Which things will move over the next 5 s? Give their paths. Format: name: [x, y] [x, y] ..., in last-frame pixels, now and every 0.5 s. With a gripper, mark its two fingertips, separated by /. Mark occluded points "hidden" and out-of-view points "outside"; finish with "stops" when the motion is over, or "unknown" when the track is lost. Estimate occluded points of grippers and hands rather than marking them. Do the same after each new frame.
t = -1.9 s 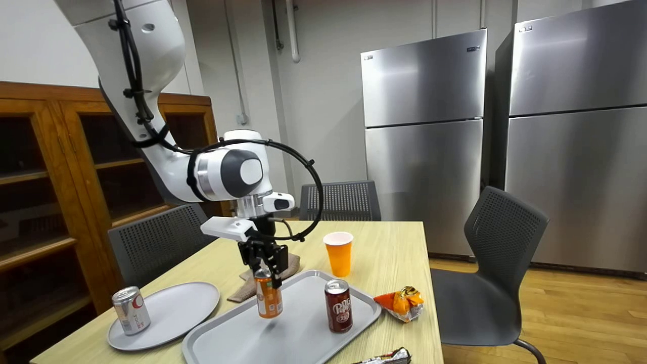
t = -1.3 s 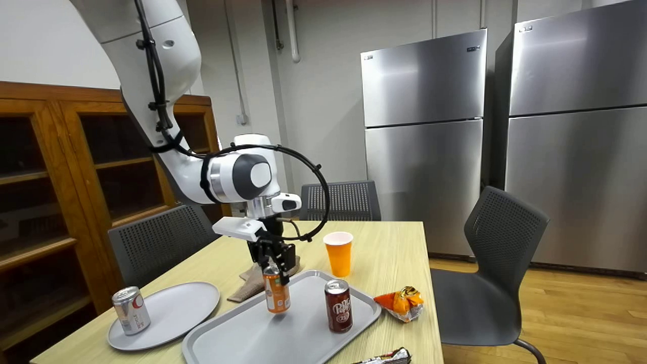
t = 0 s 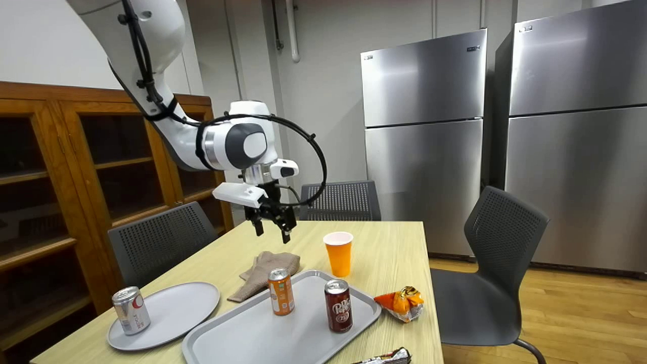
gripper: [287, 241]/[262, 236] [265, 227]/[237, 224] [222, 231]/[189, 232] [181, 239]/[144, 244] [152, 252]/[110, 259] [134, 272]/[91, 279] [134, 283]/[92, 291] [140, 289]/[100, 297] [145, 294]/[107, 302] [149, 296]/[112, 304] [146, 301]/[120, 306]

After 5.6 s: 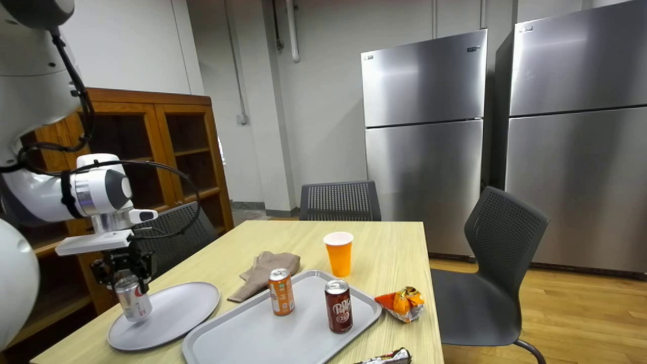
silver Diet Coke can: [133, 298] [147, 281] [174, 280] [202, 285] [230, 295] [249, 308] [262, 322] [264, 332] stops
gripper: [146, 290]/[122, 295] [160, 274]/[136, 278] [185, 272]/[163, 274] [212, 278]/[191, 278] [241, 289]/[221, 287] [265, 302]/[245, 297] [274, 317]/[254, 311] [273, 328]/[255, 321] [278, 319]/[253, 307] [282, 286]/[256, 274] [282, 267]/[256, 255]

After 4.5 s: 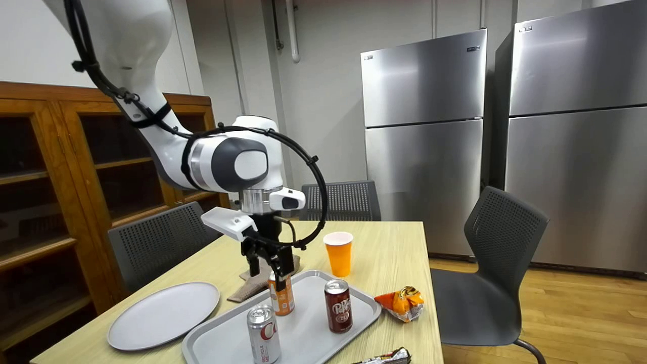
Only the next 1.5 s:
gripper: [281, 288]/[256, 276] [282, 268]/[256, 256] [281, 257]/[255, 246] [279, 255]/[252, 245]

